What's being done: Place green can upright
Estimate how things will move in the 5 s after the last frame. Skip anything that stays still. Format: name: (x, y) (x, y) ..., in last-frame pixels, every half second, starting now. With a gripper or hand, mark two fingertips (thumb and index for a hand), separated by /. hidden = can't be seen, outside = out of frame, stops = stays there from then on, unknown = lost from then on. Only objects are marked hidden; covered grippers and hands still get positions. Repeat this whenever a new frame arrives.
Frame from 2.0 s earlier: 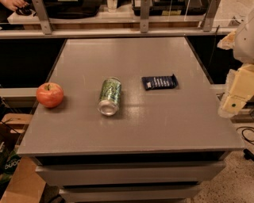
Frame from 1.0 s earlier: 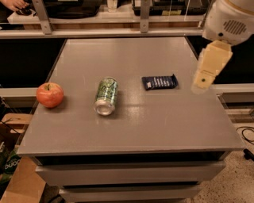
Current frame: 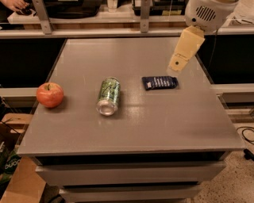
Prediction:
robot gripper: (172, 75)/(192, 24) (153, 69)/(182, 24) (125, 63)/(170, 29) (105, 69)/(162, 43) (95, 72)/(158, 52) (90, 73)/(156, 58) (85, 74)/(153, 63) (81, 74)/(149, 70) (78, 77)/(145, 77) (77, 81)/(142, 84) (83, 86)/(142, 90)
human hand: (26, 5)/(27, 5) (27, 6)/(28, 8) (26, 8)/(28, 10) (25, 7)/(27, 9) (25, 7)/(27, 9) (24, 7)/(26, 10) (24, 8)/(26, 11) (24, 8)/(26, 11) (24, 8)/(26, 11) (24, 8)/(26, 11) (26, 7)/(28, 10)

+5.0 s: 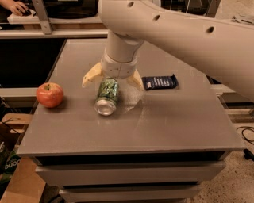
green can: (107, 96) (107, 96) (109, 94) (111, 90) (114, 87) (114, 79) (113, 77) (112, 78) (111, 78) (109, 76) (108, 75)
robot gripper: (83, 86)/(142, 90) (87, 87)/(139, 91) (92, 86)/(136, 89) (97, 83)/(132, 86) (102, 81)/(129, 82) (102, 71)/(130, 73) (102, 68)/(130, 70) (100, 70)/(127, 70) (98, 69)/(125, 69) (97, 68)/(122, 67) (95, 67)/(120, 65)

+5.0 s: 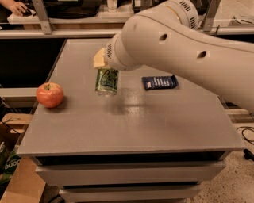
green can: (108, 75) (108, 71) (108, 67) (107, 63) (102, 61) (101, 62) (100, 62) (99, 61) (98, 60) (97, 60) (95, 62)
robot gripper: (95, 67)/(120, 65) (95, 62)/(119, 59) (96, 57)/(118, 54) (95, 53)/(114, 49) (89, 51)/(107, 45) (88, 51)/(106, 45) (86, 52)/(104, 44) (86, 52)/(102, 43) (86, 52)/(100, 42) (85, 52)/(98, 42) (83, 55)/(96, 42)
human hand: (27, 7)/(25, 11) (27, 7)/(25, 11) (27, 7)/(25, 11) (27, 7)/(25, 11) (27, 7)/(25, 11) (27, 7)/(26, 11) (27, 7)/(26, 11) (26, 7)/(26, 11) (25, 7)/(26, 11) (22, 7)/(22, 9) (14, 5)/(10, 5)

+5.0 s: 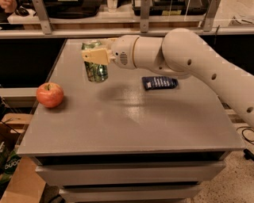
green can: (95, 62) (92, 64) (90, 67) (87, 70) (87, 73) (88, 75) (89, 76) (90, 77) (91, 78) stops
robot gripper: (83, 55)/(96, 42) (80, 58)/(93, 44) (77, 61)/(91, 46) (75, 65)/(89, 49) (74, 69)/(89, 52) (75, 71)/(90, 53) (77, 72)/(91, 54) (78, 74)/(92, 56) (78, 76)/(92, 57) (78, 77)/(92, 58) (78, 79)/(92, 59)
human hand: (14, 5)/(10, 5) (14, 5)/(11, 8) (15, 4)/(12, 8) (18, 1)/(14, 5) stops

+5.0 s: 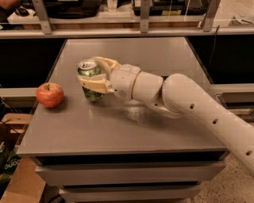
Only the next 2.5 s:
robot gripper: (78, 79)/(92, 59) (76, 88)/(101, 55) (73, 98)/(110, 51) (77, 96)/(112, 49) (83, 91)/(119, 46) (88, 86)/(126, 42)

